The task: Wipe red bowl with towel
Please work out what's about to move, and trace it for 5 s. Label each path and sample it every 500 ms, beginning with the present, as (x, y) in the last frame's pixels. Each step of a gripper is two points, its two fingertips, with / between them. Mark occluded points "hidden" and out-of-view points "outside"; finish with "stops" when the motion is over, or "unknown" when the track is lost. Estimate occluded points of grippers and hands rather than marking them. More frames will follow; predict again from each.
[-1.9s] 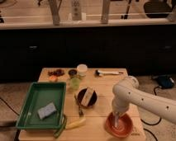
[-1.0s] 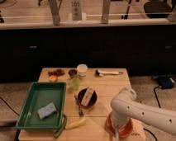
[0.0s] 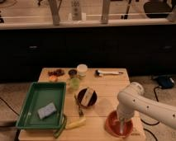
robot's right gripper: (124, 122)/(122, 122) (115, 122)/(114, 122) (118, 130)/(116, 130) (125, 132)/(124, 131) (126, 124)/(124, 123) (119, 121)/(117, 121) (116, 128)/(115, 128) (126, 133)/(125, 133) (129, 126)/(128, 125) (123, 123)/(121, 123) (119, 126)/(118, 126)

